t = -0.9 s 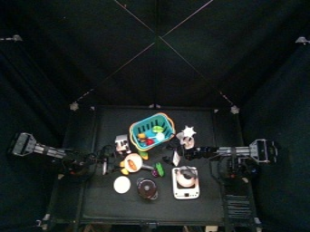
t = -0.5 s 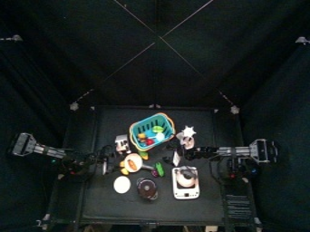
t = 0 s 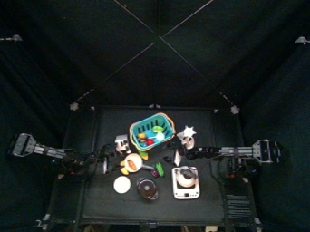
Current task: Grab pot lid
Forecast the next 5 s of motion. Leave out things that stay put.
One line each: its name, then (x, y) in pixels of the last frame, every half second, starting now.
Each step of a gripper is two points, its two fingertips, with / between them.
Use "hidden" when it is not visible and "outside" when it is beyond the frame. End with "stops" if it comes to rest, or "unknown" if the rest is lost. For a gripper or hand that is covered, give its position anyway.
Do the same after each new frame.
dark pot lid: (147, 188) (147, 188) (147, 188) (147, 188) (147, 188) (147, 188) (147, 188) (147, 188) (147, 188) (148, 183) (148, 182)
robot's left gripper: (124, 156)/(124, 166) (127, 156)/(127, 167) (128, 156)/(128, 167) (129, 163)/(128, 175) (139, 177)/(135, 189) (148, 183)/(144, 195) (150, 185)/(146, 197) (150, 186)/(146, 196) (150, 184)/(147, 193) (152, 179)/(149, 187) (152, 178)/(149, 187)

